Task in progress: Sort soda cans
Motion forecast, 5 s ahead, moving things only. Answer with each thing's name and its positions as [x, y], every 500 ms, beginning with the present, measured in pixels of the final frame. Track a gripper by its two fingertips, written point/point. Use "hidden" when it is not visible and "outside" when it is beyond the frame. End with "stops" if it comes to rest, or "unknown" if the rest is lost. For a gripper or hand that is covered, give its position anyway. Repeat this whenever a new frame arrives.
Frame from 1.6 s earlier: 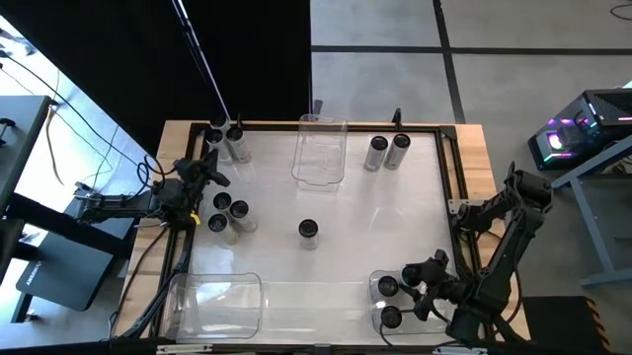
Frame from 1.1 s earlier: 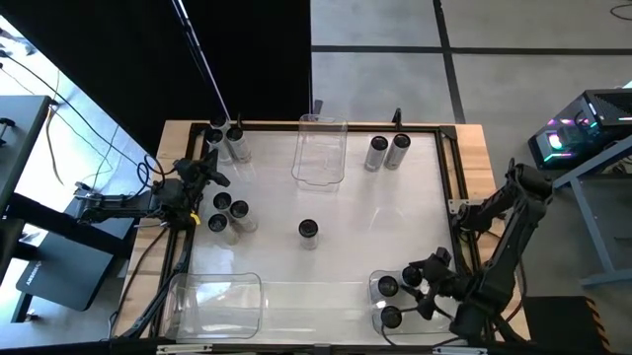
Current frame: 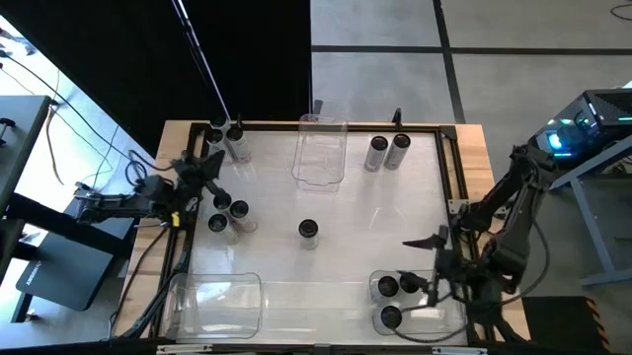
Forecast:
robot's left gripper: [223, 149]/[223, 149] [212, 130]/[212, 130] [201, 103]/[202, 104] [198, 101]/[207, 106] [236, 140]/[241, 146] [262, 176]/[263, 180] stops
robot's right gripper: [395, 269]/[401, 243] [343, 225]/[354, 204] [325, 216]/[334, 195] [326, 228]/[334, 207] [332, 272]/[328, 247] [303, 240]/[307, 217] [301, 244]/[304, 222] [300, 243]/[303, 221] [297, 238]/[301, 215] [301, 240]/[303, 218] [304, 244]/[305, 222]

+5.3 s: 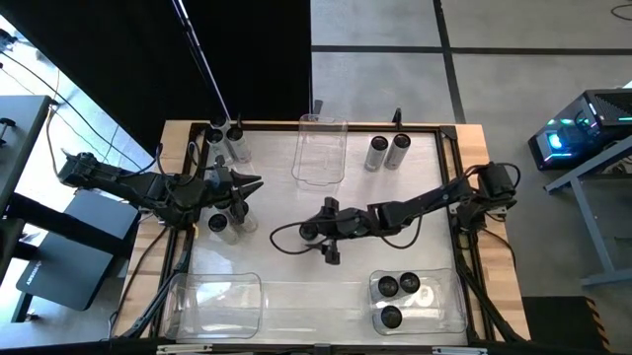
silver can with black top: [309, 237] [309, 237] [309, 226] [309, 205] [308, 183] [308, 167] stops
robot's left gripper: [262, 178]/[264, 182] [262, 178]/[264, 182] [262, 178]/[264, 182] [262, 178]/[264, 182] [262, 178]/[264, 182] [262, 177]/[264, 181] [262, 177]/[264, 181] [262, 178]/[264, 182] [250, 176]/[250, 180] [246, 191]/[246, 191] [232, 204]/[232, 204]
robot's right gripper: [305, 247]/[305, 225] [305, 245]/[305, 229] [305, 225]/[308, 207] [325, 151]/[333, 135] [311, 153]/[319, 141] [300, 168]/[307, 156] [301, 173]/[309, 159] [302, 167]/[309, 152] [285, 183]/[291, 163] [275, 241]/[278, 218] [236, 239]/[237, 216]

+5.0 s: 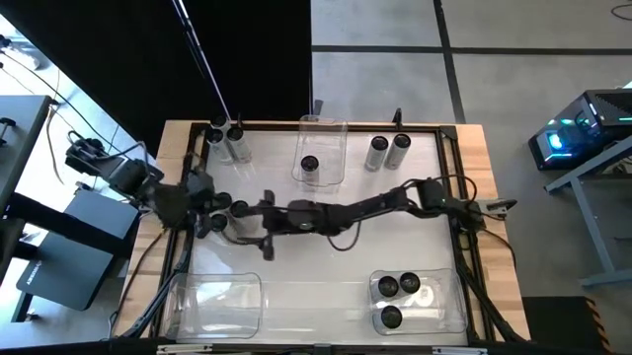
silver can with black top: [244, 216] [244, 216] [244, 216] [244, 216] [244, 216] [244, 216] [244, 216] [245, 217] [251, 218] [271, 216] [305, 208]
robot's right gripper: [236, 239]/[237, 216] [237, 228]/[240, 204] [238, 224]/[242, 202] [237, 222]/[240, 200] [239, 216]/[244, 194] [240, 219]/[243, 194] [240, 221]/[242, 197] [240, 225]/[241, 201] [240, 218]/[241, 204] [255, 215]/[258, 200] [301, 206]/[307, 190]

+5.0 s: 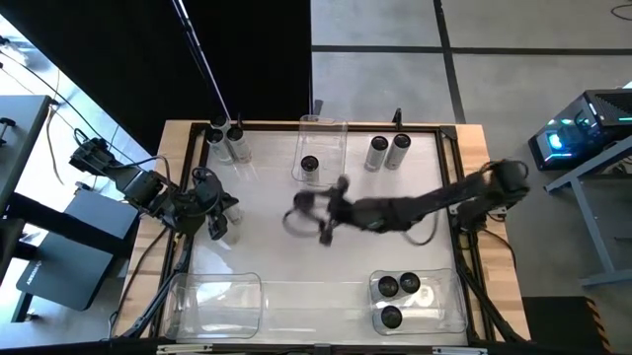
silver can with black top: [310, 171] [312, 165] [329, 151] stops
silver can with black top: [305, 208] [326, 155] [330, 164] [331, 165] [319, 163] [304, 168] [305, 172] [306, 174] [317, 160] [325, 149] [310, 168]
robot's right gripper: [301, 206]/[307, 190] [323, 154]/[333, 142] [325, 162]/[335, 150] [326, 164]/[335, 153] [313, 164]/[321, 152] [297, 169]/[305, 157] [299, 174]/[306, 163] [300, 177]/[308, 163] [313, 163]/[324, 149] [318, 149]/[329, 136] [307, 168]/[315, 155]

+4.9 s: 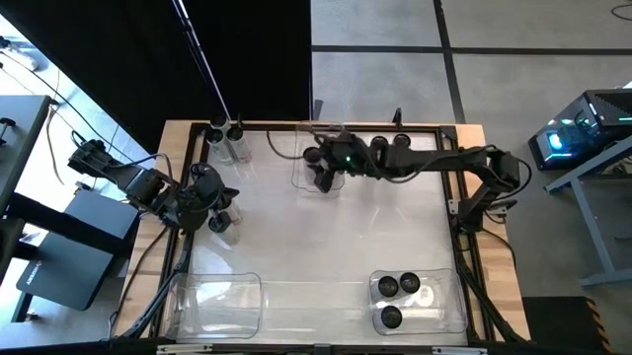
silver can with black top: [313, 164] [299, 184] [294, 224] [291, 243] stops
robot's right gripper: [308, 165]/[316, 151] [294, 185]/[299, 169] [289, 239]/[291, 223] [288, 250]/[290, 231] [287, 252]/[288, 229] [296, 197]/[307, 175] [317, 159]/[329, 145] [324, 164]/[336, 153] [310, 170]/[322, 159] [309, 158]/[323, 150] [311, 161]/[326, 154]

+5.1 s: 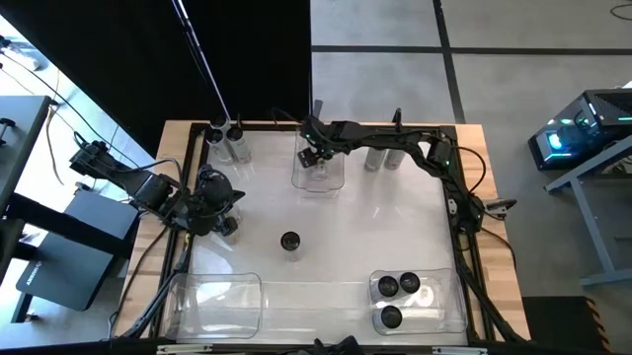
silver can with black top: [320, 158] [322, 158] [324, 158] [326, 159] [330, 159] [331, 157] [321, 152] [315, 185] [330, 231] [329, 237] [328, 237]
robot's left gripper: [245, 193]/[245, 193] [245, 193]/[245, 193] [245, 193]/[245, 193] [245, 193]/[245, 193] [245, 193]/[245, 193] [245, 193]/[245, 193] [245, 193]/[245, 193] [245, 185]/[245, 185] [288, 210]/[288, 223] [322, 212]/[319, 239] [326, 211]/[324, 239]
robot's right gripper: [314, 163]/[328, 156] [316, 162]/[330, 155] [314, 173]/[327, 164] [318, 173]/[328, 164] [319, 165]/[329, 154] [322, 161]/[332, 151] [314, 158]/[323, 147] [310, 194]/[314, 177] [329, 251]/[327, 231] stops

